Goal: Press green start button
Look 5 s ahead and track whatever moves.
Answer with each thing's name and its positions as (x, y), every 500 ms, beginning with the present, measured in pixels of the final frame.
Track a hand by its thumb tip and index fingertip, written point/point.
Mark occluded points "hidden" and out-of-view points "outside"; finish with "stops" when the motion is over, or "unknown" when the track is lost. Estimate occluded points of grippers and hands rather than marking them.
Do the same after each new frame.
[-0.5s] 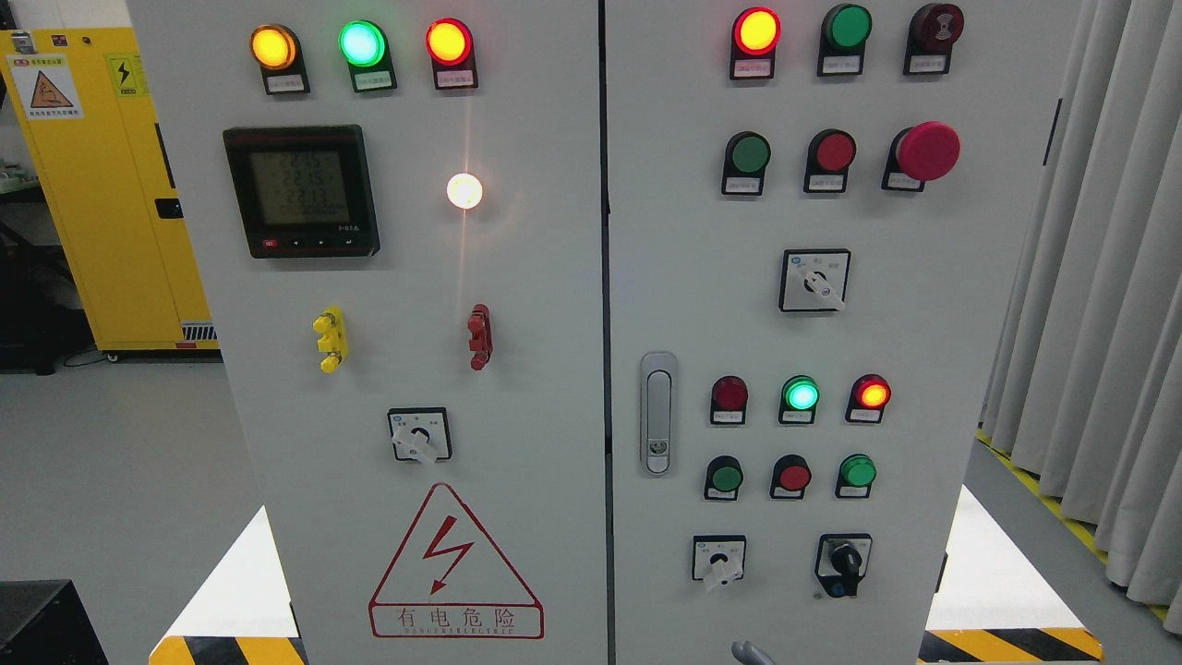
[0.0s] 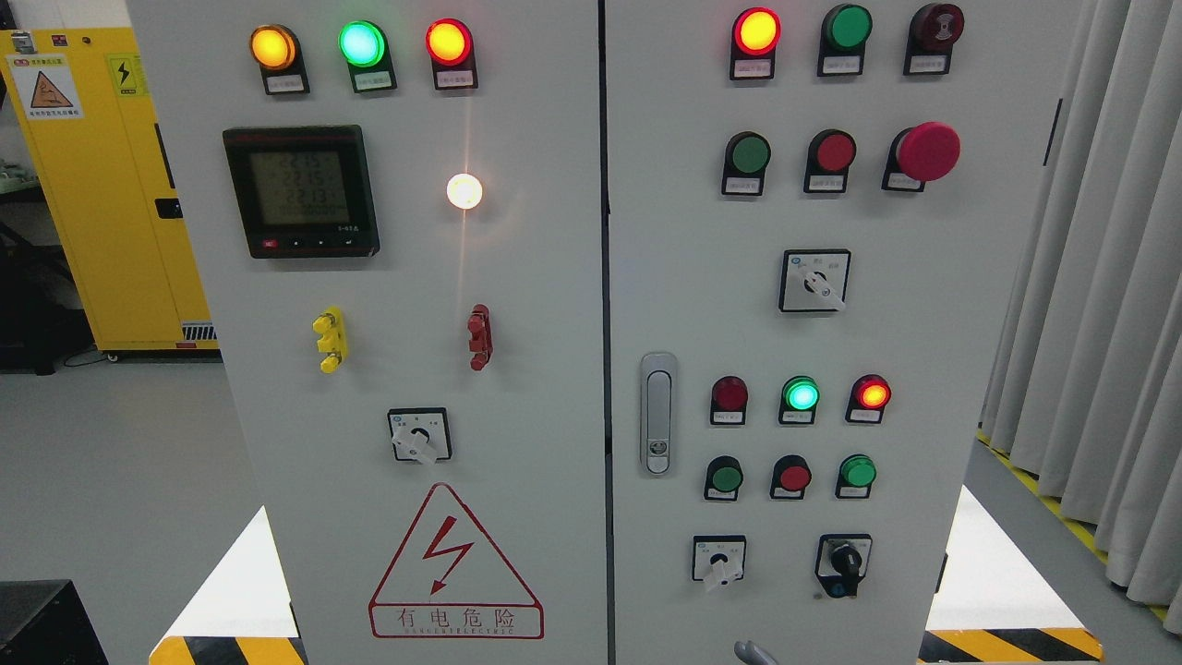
robot hand: (744, 663)/(739, 647) (740, 663)/(733, 623) (735, 661)/(728, 599) (730, 651)/(722, 571) (725, 610)/(715, 527) (720, 569)/(707, 482) (728, 560)/(717, 482) (733, 552)/(724, 475) (735, 549)/(728, 473) (736, 549)/(730, 473) (734, 561)/(726, 482)

